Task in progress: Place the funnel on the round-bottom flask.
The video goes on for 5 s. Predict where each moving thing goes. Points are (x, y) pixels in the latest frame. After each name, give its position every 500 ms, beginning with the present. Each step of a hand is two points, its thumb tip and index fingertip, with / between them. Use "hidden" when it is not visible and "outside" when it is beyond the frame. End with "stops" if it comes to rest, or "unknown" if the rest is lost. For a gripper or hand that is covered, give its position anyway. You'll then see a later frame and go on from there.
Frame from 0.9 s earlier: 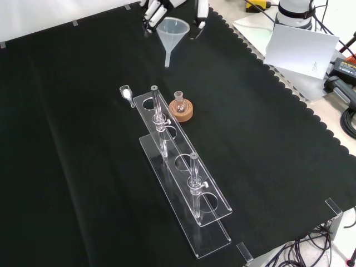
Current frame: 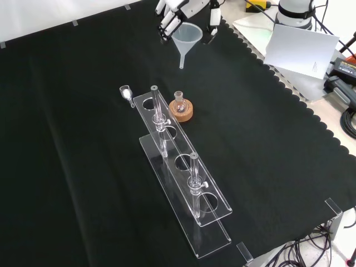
translucent plastic funnel: (186, 41) (184, 49) (183, 58) (182, 66) (181, 68) (180, 70) (180, 72) (179, 76) (178, 80) (179, 82) (180, 83)
white five-fingered robot hand: (205, 43)/(164, 41) (203, 51)/(162, 51) (201, 60)/(161, 60) (199, 68)/(160, 70) (198, 70)/(160, 72) (197, 72)/(159, 75) (196, 75)/(158, 77) (195, 78)/(158, 80) (194, 81)/(158, 84) (195, 84)/(159, 86) (196, 84)/(161, 87)

